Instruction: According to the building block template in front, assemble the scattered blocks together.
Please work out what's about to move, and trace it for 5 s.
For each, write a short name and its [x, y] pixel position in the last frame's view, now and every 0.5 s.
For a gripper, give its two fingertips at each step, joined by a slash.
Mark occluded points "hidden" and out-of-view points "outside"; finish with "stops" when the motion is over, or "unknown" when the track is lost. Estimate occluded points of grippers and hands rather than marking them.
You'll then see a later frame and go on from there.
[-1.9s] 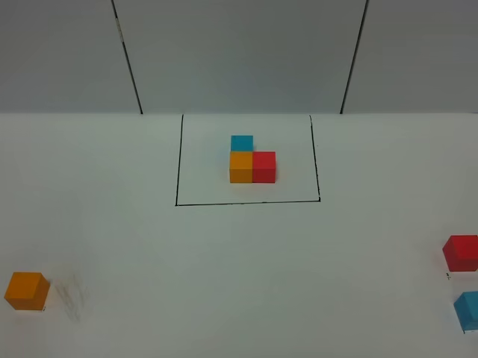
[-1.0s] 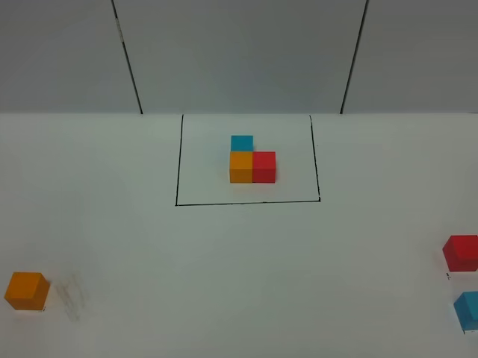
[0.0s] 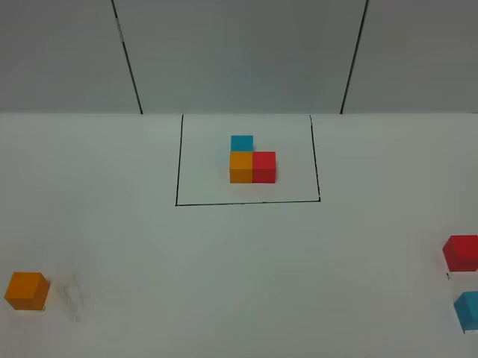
orange block: [28, 291] [28, 291] [28, 291] [28, 291] [28, 291] [28, 291] [37, 284] [103, 255] [243, 233] hidden hidden
left gripper: outside outside [0, 268]/[0, 267] [32, 272]/[0, 270] [38, 284]/[0, 281] [47, 294]/[2, 293] [57, 289]/[16, 285] [120, 263]/[86, 247] [244, 264]/[237, 230] [230, 291]/[227, 258] [227, 299]/[226, 266]

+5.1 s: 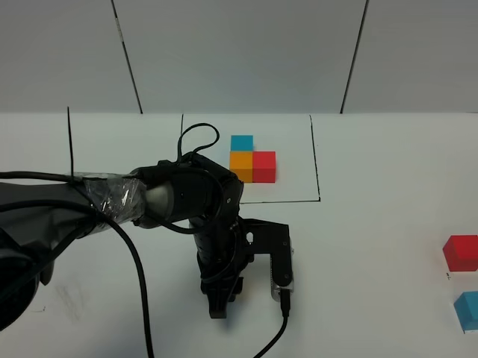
left gripper: [226, 300]/[226, 267] [238, 295]/[233, 259] [190, 240]/[177, 214] [142, 186]/[120, 170] [116, 158]/[91, 146] outside outside outside outside outside outside

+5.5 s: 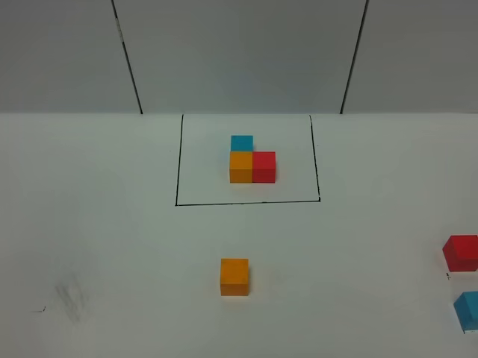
red block: [462, 253] [462, 253] [462, 253] [462, 253] [462, 253] [462, 253] [462, 253] [462, 253] [461, 251] [455, 241] [402, 245]
right gripper: outside outside outside outside outside outside outside outside [439, 260]/[477, 250] [440, 252]/[469, 239] [397, 262]/[413, 238]

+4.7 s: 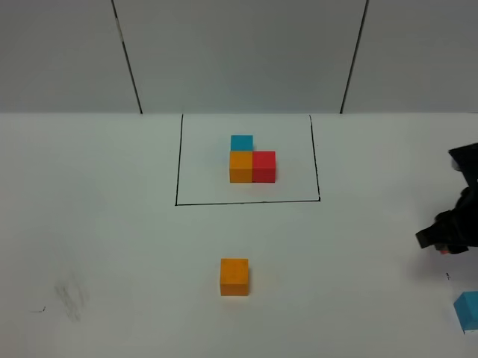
red block: [452, 237] [364, 252] [324, 238] [286, 258] [270, 259] [263, 267] [259, 276] [256, 280] stops
right gripper: [441, 248]/[466, 233] [362, 273]/[372, 242] [326, 259]/[330, 228] [291, 277]/[290, 247] [274, 278]/[273, 247] [266, 286]/[266, 255] [263, 294]/[262, 264] [259, 299]/[260, 267] [258, 301]/[260, 265] [258, 304]/[261, 263] [277, 278]/[305, 240]

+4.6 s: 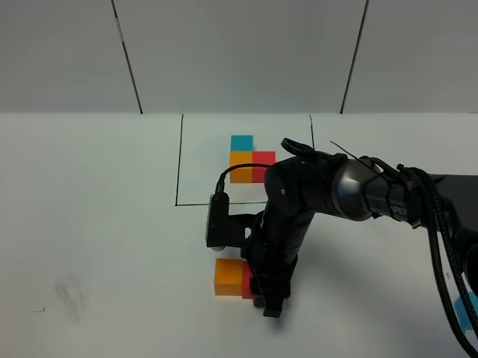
blue block: [473, 310] [473, 310] [473, 310] [473, 310] [473, 310] [473, 310] [473, 310] [466, 292] [407, 228] [306, 184] [253, 190]
right gripper: [258, 304]/[261, 263] [282, 272]/[317, 235] [383, 265]/[442, 248] [433, 289]/[465, 280] [460, 303]/[477, 298] [454, 313]/[477, 308] [456, 319]/[477, 312] [451, 301]/[477, 294] [390, 234]/[426, 230] [288, 188]/[324, 190] [237, 196]/[270, 196]

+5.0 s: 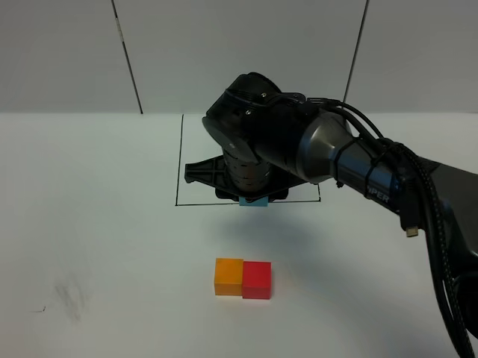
blue block: [253, 190] [249, 213] [237, 224] [232, 232] [232, 243] [232, 244] [231, 249] [230, 254] [228, 255] stops
right gripper: [237, 196]/[270, 196] [233, 220]/[266, 218] [220, 231]/[253, 230] [215, 239]/[248, 239] [216, 250]/[248, 250] [216, 251]/[248, 251] [215, 256]/[247, 255] [214, 260]/[246, 259] [212, 263]/[245, 261] [209, 265]/[245, 261] [207, 266]/[244, 262]

